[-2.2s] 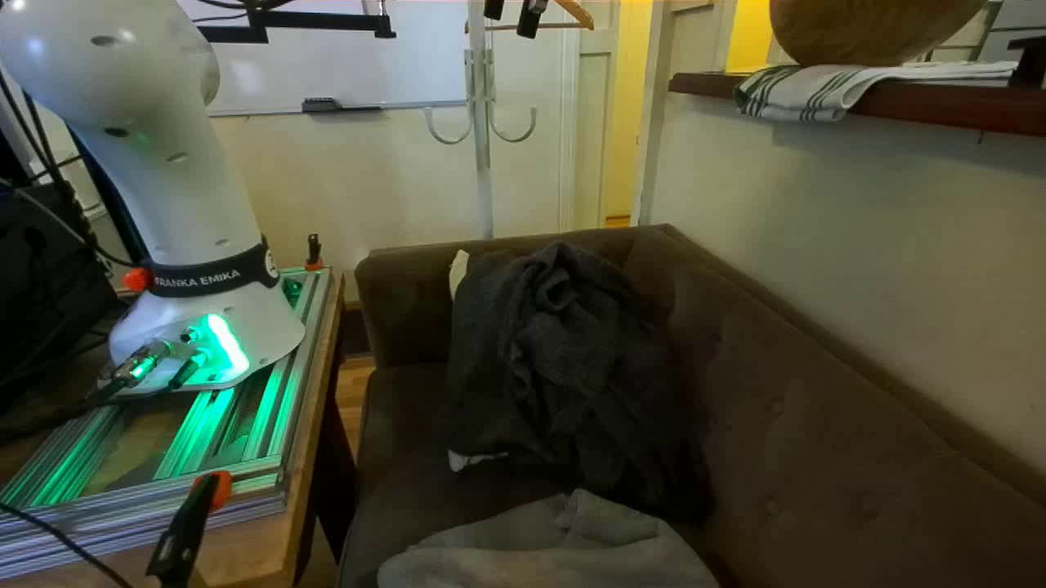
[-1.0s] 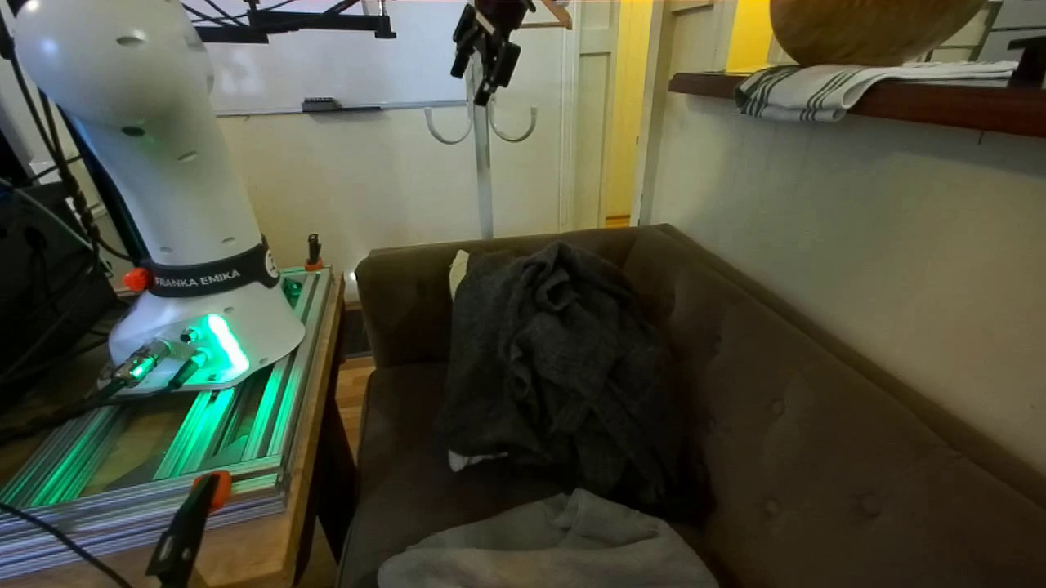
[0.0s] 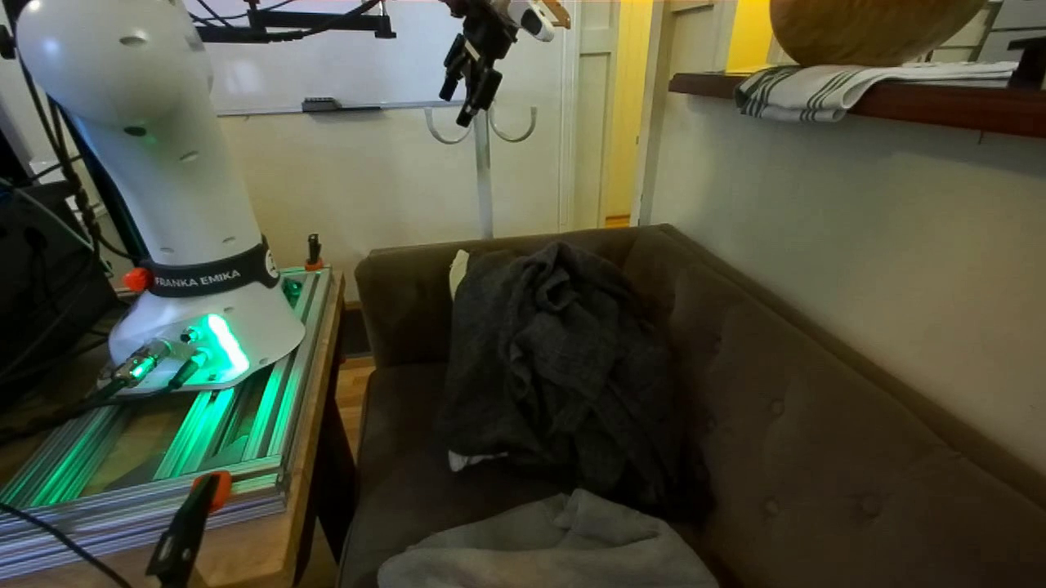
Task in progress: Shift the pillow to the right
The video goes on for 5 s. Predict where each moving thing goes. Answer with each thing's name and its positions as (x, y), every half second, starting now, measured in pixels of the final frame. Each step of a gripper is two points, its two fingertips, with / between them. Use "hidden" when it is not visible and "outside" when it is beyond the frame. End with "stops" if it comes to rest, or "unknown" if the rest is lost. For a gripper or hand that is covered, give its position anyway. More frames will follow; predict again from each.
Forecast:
gripper: (463, 125)/(447, 102) (427, 166)/(425, 149) (421, 171)/(421, 155) (436, 201)/(448, 186) (432, 224)/(456, 215) (436, 226)/(459, 217) (450, 243)/(471, 232) (446, 261)/(465, 250) (449, 266)/(465, 258) (453, 270)/(459, 268) (461, 269)/(463, 268)

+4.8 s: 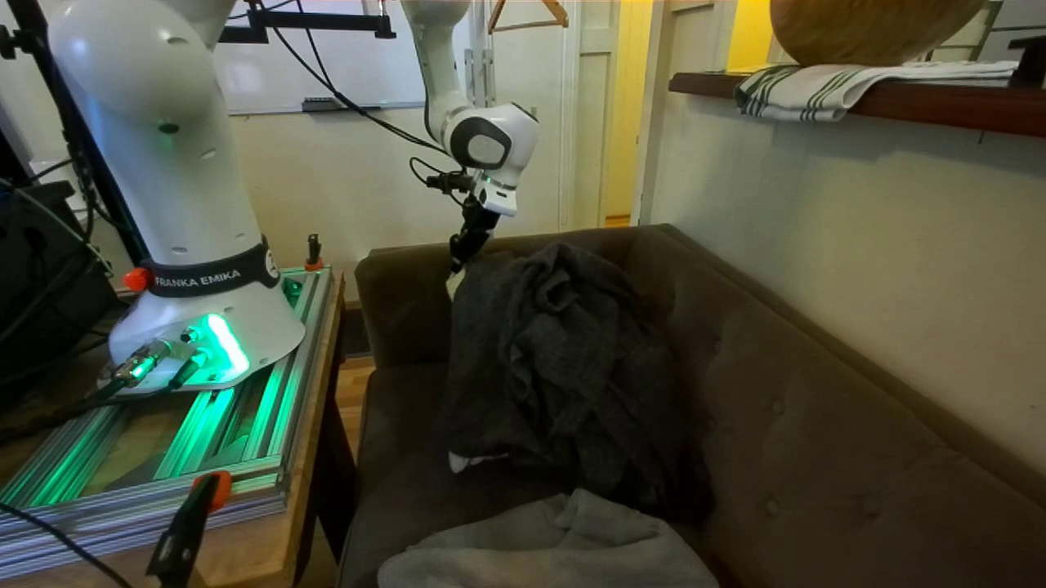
white patterned pillow: (539, 366) (542, 358) (540, 348) (544, 344) (554, 349) (566, 359) (579, 368) (576, 384) (562, 400) (523, 414) (495, 423)
dark grey blanket: (567, 376) (572, 373) (576, 370) (583, 369) (602, 378) (628, 392) (654, 406) (667, 414) (666, 420) (631, 426) (600, 429)
gripper: (457, 272)/(459, 271) (469, 243)/(471, 242) (469, 220)/(471, 218) (496, 203)/(497, 201) (542, 202)/(545, 199) (604, 197)/(608, 194) (613, 207)/(621, 203) (607, 214)/(616, 210) (621, 201)/(631, 197) outside outside

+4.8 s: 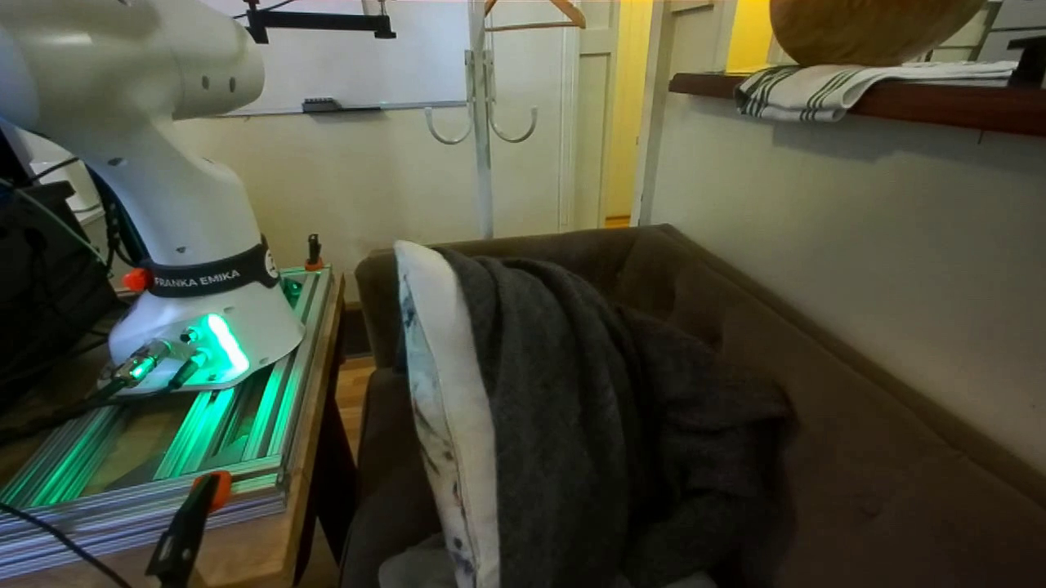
white patterned pillow: (500, 421) (487, 426) (473, 431) (461, 436) stops
dark grey blanket: (610, 430) (586, 428) (562, 426) (539, 425) stops
gripper: outside (653, 31)/outside (551, 117)/(632, 81) (503, 166)/(577, 147) (506, 202)/(579, 186) (486, 313)/(557, 311) (483, 367)/(557, 369) (477, 375)/(547, 383) (464, 402)/(528, 415) (466, 424)/(527, 436) (476, 443)/(520, 451)

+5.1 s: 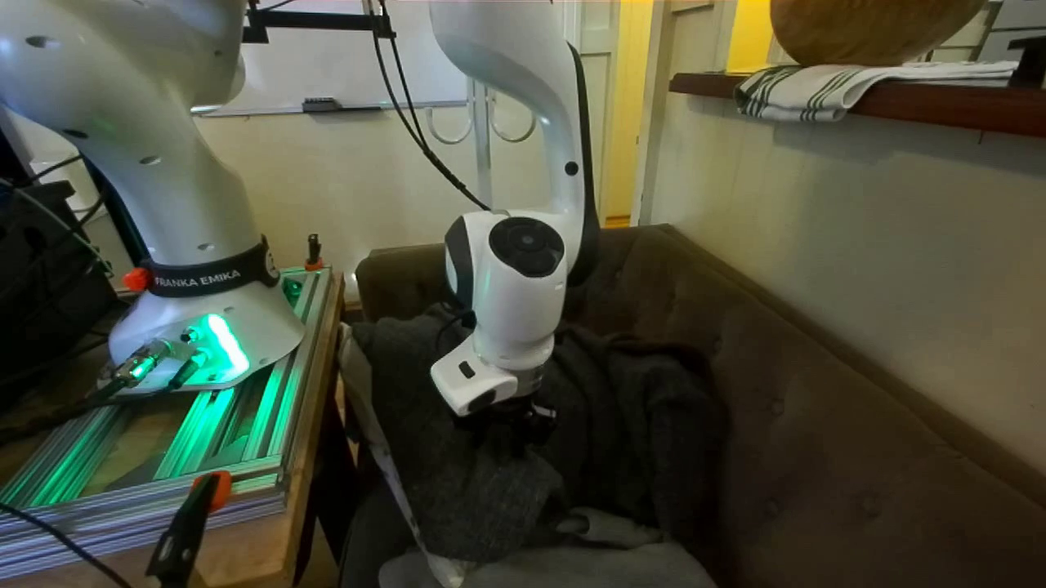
dark grey blanket: (539, 426) (539, 423) (546, 410) (554, 397) (564, 382) (583, 334) (592, 325) (594, 325) (599, 328) stops
gripper: (478, 444)/(517, 451) (506, 426)/(513, 427) (543, 328)/(544, 328) (551, 254)/(553, 254) (563, 237)/(565, 236) (601, 154)/(602, 153) (622, 153)/(623, 152) (624, 152)/(625, 152) (628, 160)/(629, 160) (647, 159)/(648, 159) (648, 165)/(648, 165)

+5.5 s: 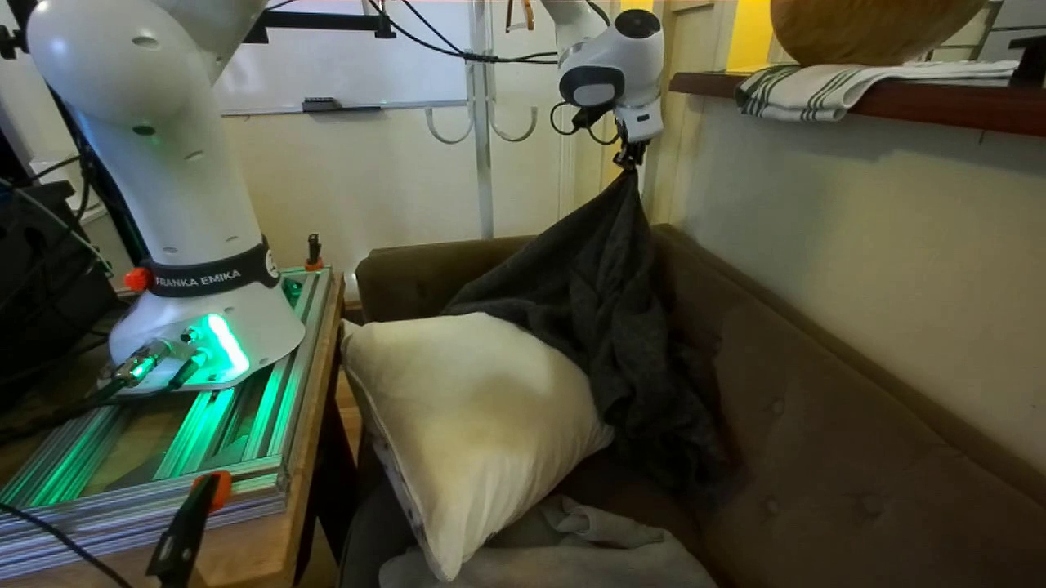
dark grey blanket: (608, 332) (614, 351) (620, 371) (624, 387) stops
gripper: (632, 173)/(638, 164) (608, 193)/(630, 175) (552, 231)/(588, 219) (525, 261)/(566, 253) (531, 273)/(575, 265) (530, 341)/(584, 333) (516, 408)/(570, 394) (516, 421)/(568, 402) (519, 469)/(561, 429) (506, 471)/(533, 423) (510, 463)/(523, 433)

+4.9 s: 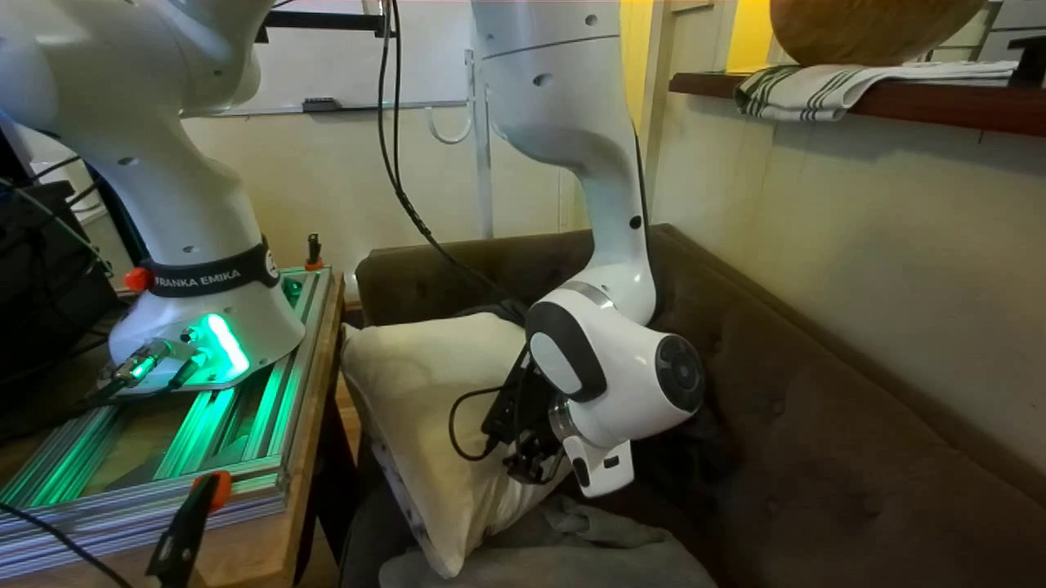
white patterned pillow: (469, 428) (469, 428) (469, 428) (480, 429) (492, 430) (538, 450) (603, 477) (635, 512) (641, 540) (565, 551) (543, 547)
dark grey blanket: (624, 387) (624, 387) (624, 387) (624, 393) (624, 400) (588, 414) (572, 416) stops
gripper: (507, 466)/(524, 430) (516, 454)/(521, 443) (519, 450)/(519, 449) (533, 441)/(533, 440) (540, 398)/(541, 396) (567, 359)/(569, 358) (601, 372)/(603, 370) (627, 402)/(630, 401) (627, 435)/(630, 434) (711, 409)/(756, 398) (601, 377)/(668, 363)

